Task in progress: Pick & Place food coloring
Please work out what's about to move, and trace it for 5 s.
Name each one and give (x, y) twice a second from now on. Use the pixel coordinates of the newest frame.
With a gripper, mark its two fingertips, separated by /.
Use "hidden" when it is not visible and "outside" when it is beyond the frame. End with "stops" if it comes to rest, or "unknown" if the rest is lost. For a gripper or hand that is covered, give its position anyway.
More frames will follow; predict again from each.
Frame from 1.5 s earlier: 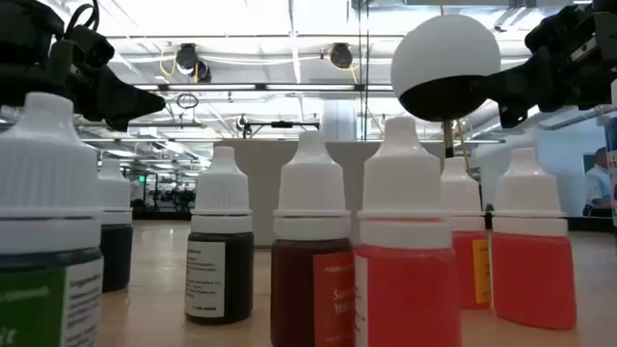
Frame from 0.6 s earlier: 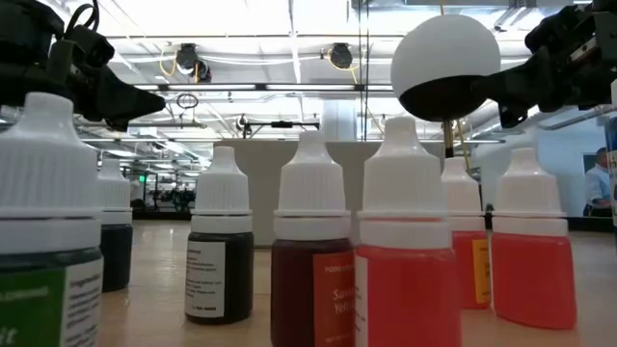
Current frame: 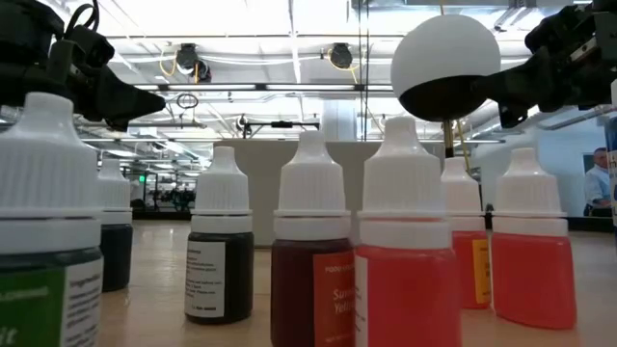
robot's right gripper: (474, 111)/(474, 111) (474, 111)/(474, 111) (474, 111)/(474, 111) (474, 111)/(474, 111) (474, 107)/(474, 107) (473, 96)/(473, 96) (472, 93)/(472, 93) (472, 87)/(472, 87) (495, 23)/(495, 23) outside outside

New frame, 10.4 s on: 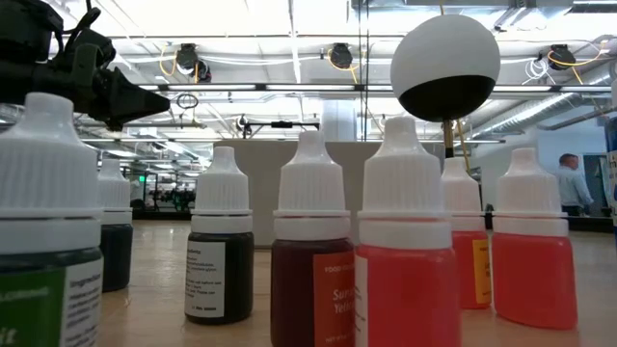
black bottle with black nozzle: hidden hidden (352, 8) (292, 28) (267, 58) (261, 96) (255, 133) (265, 146) (267, 146) (263, 170) (262, 175)
robot's right gripper: outside outside outside outside (263, 37)/(262, 45) (256, 85)/(256, 92) (254, 108)/(254, 114) (264, 121)/(265, 126) (263, 123)/(265, 128) (255, 152)/(259, 155) (254, 154)/(259, 157)

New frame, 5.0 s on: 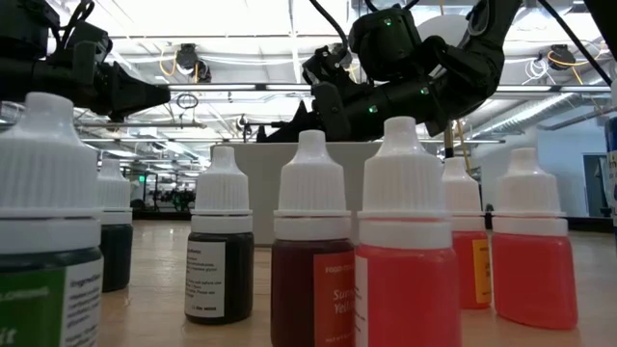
robot's right gripper: (254, 154)/(259, 157) (261, 104)/(265, 113) outside outside outside outside outside outside outside outside/(615, 40) outside/(598, 78)

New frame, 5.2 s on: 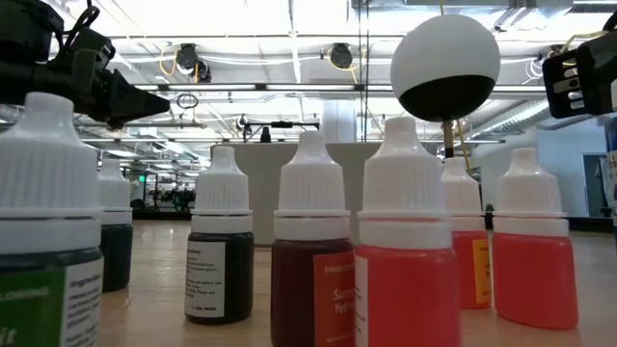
purple bottle with purple nozzle: hidden hidden hidden hidden hidden (507, 6) (384, 10) (306, 39) (258, 83) (256, 118) (254, 134)
robot's right gripper: outside/(598, 78) outside outside outside outside outside outside outside/(286, 7) (252, 60)/(253, 66) (248, 90)/(249, 96) (243, 114)/(245, 118)

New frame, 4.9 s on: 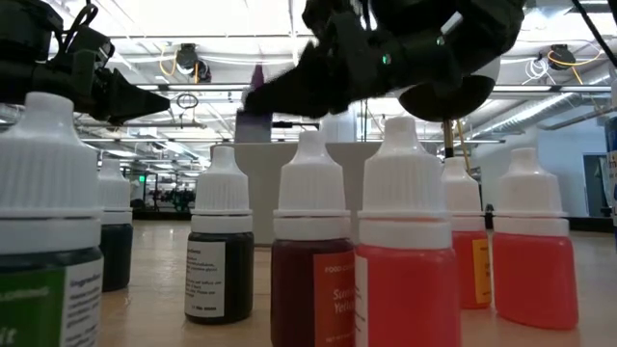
purple bottle with purple nozzle: (254, 128) (255, 155) (257, 161) (251, 171) (248, 176) stops
robot's right gripper: (246, 109)/(247, 113) (246, 130)/(248, 133) (250, 138)/(252, 141) (243, 155)/(247, 157) (238, 154)/(243, 157) (240, 146)/(248, 152) (286, 83)/(285, 91) (357, 65)/(356, 65) (382, 153)/(382, 153) (387, 167)/(387, 167) (408, 24)/(408, 24)

